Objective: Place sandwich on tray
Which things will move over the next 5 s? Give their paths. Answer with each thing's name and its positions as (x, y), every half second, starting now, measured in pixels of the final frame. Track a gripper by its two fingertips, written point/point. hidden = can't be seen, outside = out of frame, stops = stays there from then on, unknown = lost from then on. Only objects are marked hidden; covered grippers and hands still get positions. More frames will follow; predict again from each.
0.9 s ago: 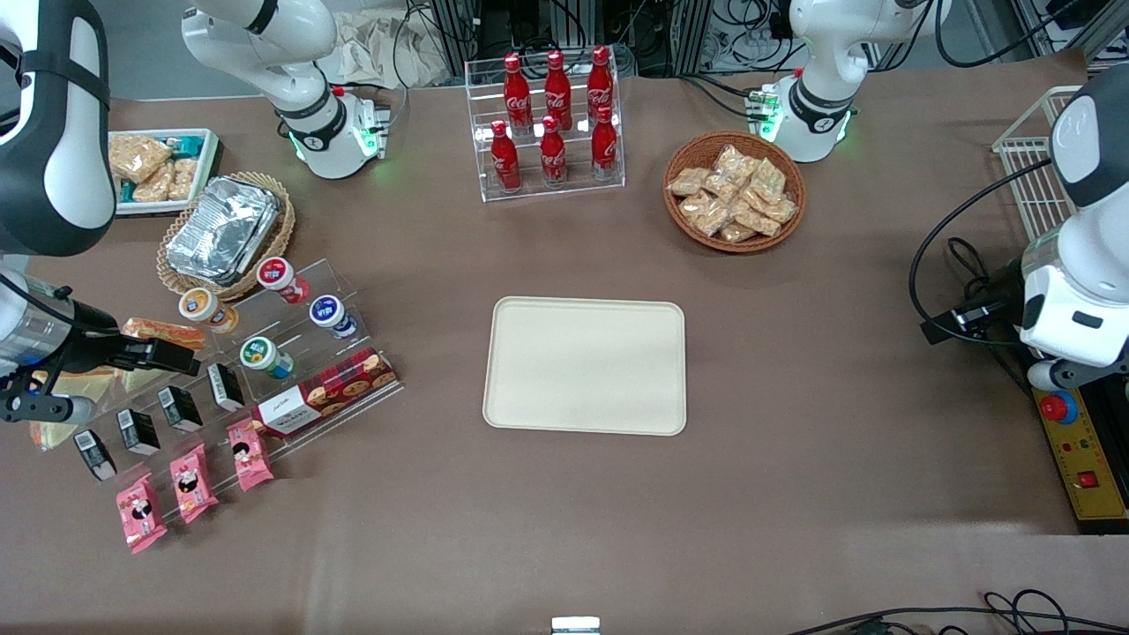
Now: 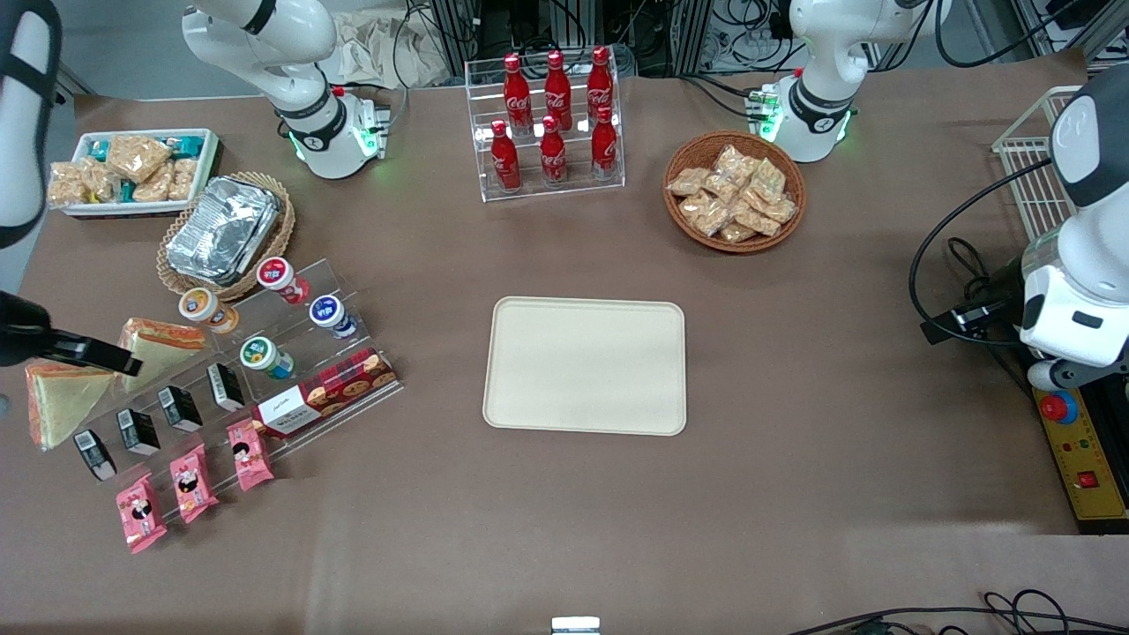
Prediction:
gripper: (83, 358)/(138, 369) (40, 342)/(91, 360) (43, 335)/(84, 367) (12, 336)/(57, 365) (3, 349)/(51, 373) outside/(33, 380) (8, 366)/(55, 385) (20, 371)/(65, 389) (29, 375)/(71, 392) (40, 379)/(63, 386) (25, 383)/(49, 387)

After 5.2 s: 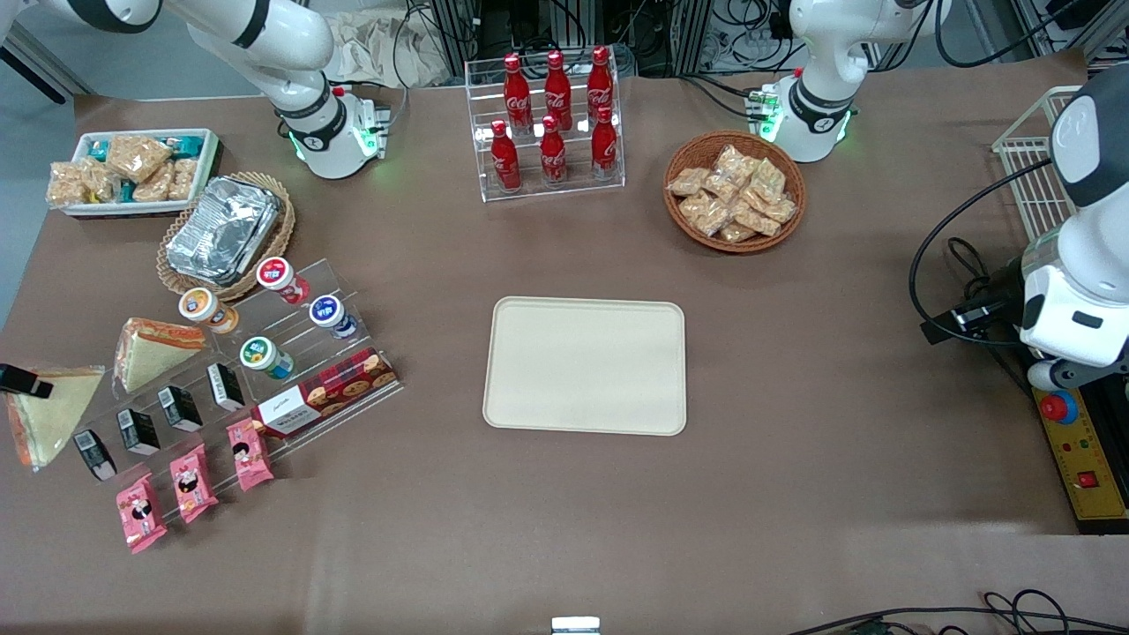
wrapped triangular sandwich: (49, 411) (181, 430) (357, 412) (513, 384) (553, 386) (554, 402) stops
gripper: (24, 390)/(51, 392) (136, 414)/(169, 401) (319, 394)/(346, 370) (475, 365)/(490, 339) (534, 382)/(540, 358) (535, 399)/(539, 375) (537, 407)/(543, 378) (545, 408)/(557, 364) (469, 429)/(500, 383) (300, 445)/(356, 411) (196, 432)/(261, 410)

